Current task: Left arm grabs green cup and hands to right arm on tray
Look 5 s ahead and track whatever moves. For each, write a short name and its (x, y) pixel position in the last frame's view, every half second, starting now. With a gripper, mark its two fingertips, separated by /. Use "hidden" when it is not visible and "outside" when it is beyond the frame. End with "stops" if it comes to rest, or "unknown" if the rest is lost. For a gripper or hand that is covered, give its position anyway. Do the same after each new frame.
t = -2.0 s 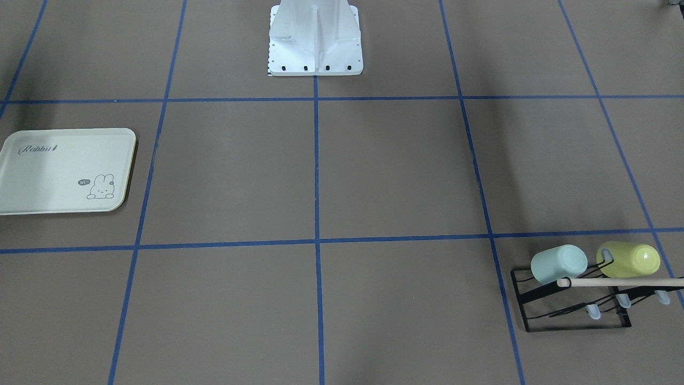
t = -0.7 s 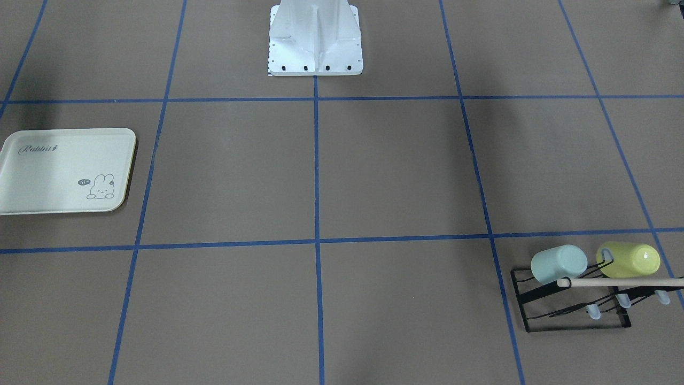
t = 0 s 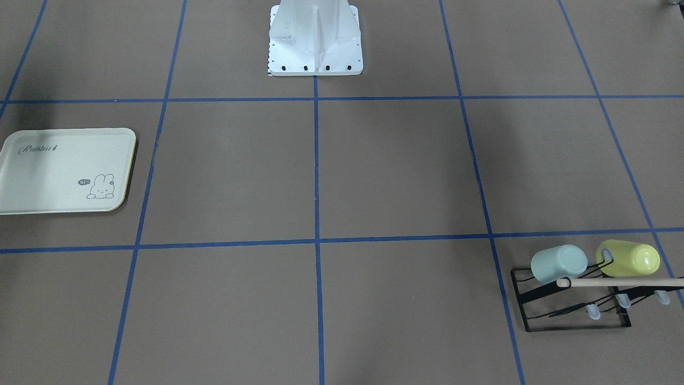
pale green cup: (559, 264) (559, 264) (559, 264) (559, 264) (559, 264) (559, 264) (559, 265) (560, 265) (575, 255) (571, 239) (563, 221)
robot's left gripper: outside outside/(660, 200) (625, 230)/(581, 211) (590, 242)/(546, 230) (584, 253)/(540, 242) (582, 264)/(539, 253) (577, 265)/(538, 255) (572, 263)/(542, 255) (585, 252)/(553, 243) (621, 219)/(586, 212) (596, 207)/(563, 201)

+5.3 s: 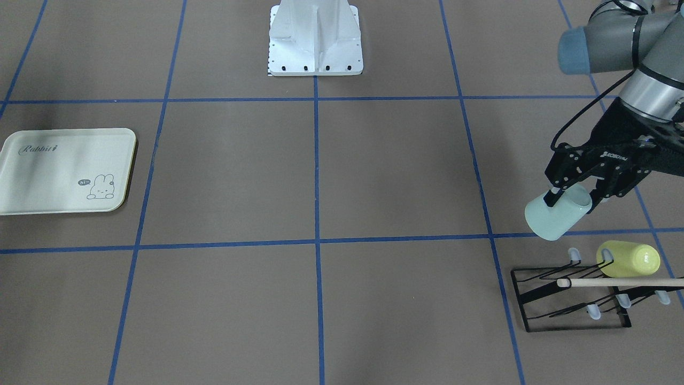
pale green cup: (558, 212) (477, 199) (422, 153) (367, 107) (344, 65) (328, 32) (320, 19) (318, 16) (317, 14) stops
robot's left gripper: (567, 205)/(537, 199) (500, 197)/(474, 189) (434, 167)/(412, 152) (385, 115)/(371, 89) (358, 72)/(347, 39) (346, 51)/(336, 15) (337, 32)/outside (336, 34)/outside (335, 33)/outside (333, 31)/outside (328, 30)/outside
robot's right gripper: outside (68, 189)/(32, 211) (119, 172)/(93, 200) (175, 117)/(163, 159) (221, 33)/(223, 90) outside/(249, 39) outside/(273, 30) outside/(282, 14) outside/(286, 9) outside/(287, 12) outside/(288, 12)

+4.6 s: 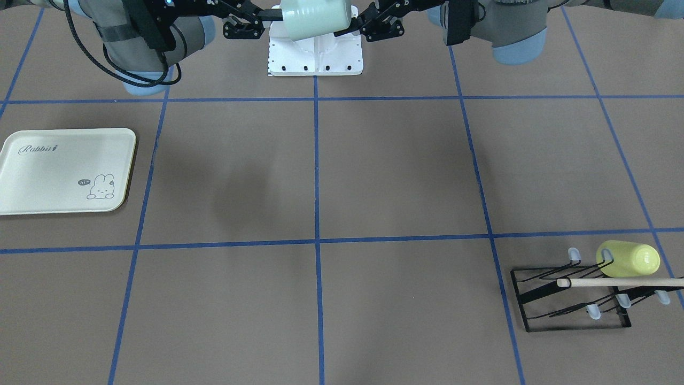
pale green cup: (315, 13) (312, 12) (306, 9) (299, 8) (290, 16) (281, 24) (249, 65) (199, 133) (152, 152) (106, 163) (63, 172)
robot's left gripper: (332, 31)/outside (327, 29)/outside (323, 24)/outside (318, 20)/outside (319, 23)/outside (340, 45)/outside (353, 67)/(334, 15) (362, 101)/(336, 63) (392, 145)/(355, 124) (449, 171)/(407, 162) (536, 164)/(489, 157)
robot's right gripper: outside/(287, 12) outside/(288, 12) outside/(290, 9) outside/(290, 5) outside outside/(277, 0) (261, 45)/(261, 48) (210, 120)/(209, 122) (141, 163)/(139, 164) (102, 170)/(99, 171) (75, 169)/(72, 169)

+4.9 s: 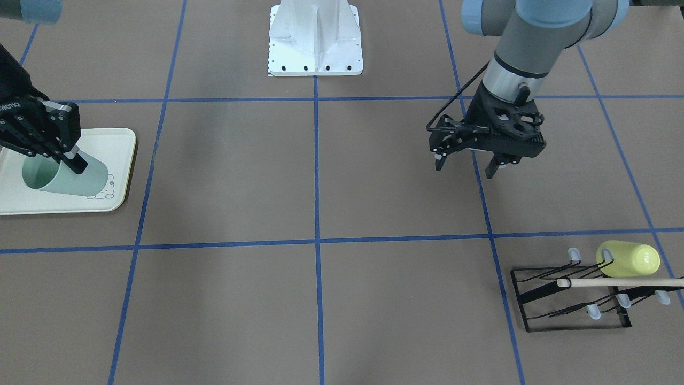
pale green cup: (65, 173) (50, 166) (36, 159) (35, 157) (43, 159) (52, 161) (56, 165) stops
robot's left gripper: (521, 167)/(474, 160) (627, 150)/(577, 144) (682, 137)/(642, 134) outside outside outside outside outside outside outside outside
robot's right gripper: (78, 169)/(75, 169) (58, 160)/(55, 160) (51, 156)/(48, 156) (68, 154)/(65, 154) (92, 151)/(90, 151) (72, 160)/(69, 160) (76, 167)/(59, 169) (59, 159)/(15, 165) (0, 164)/outside outside outside

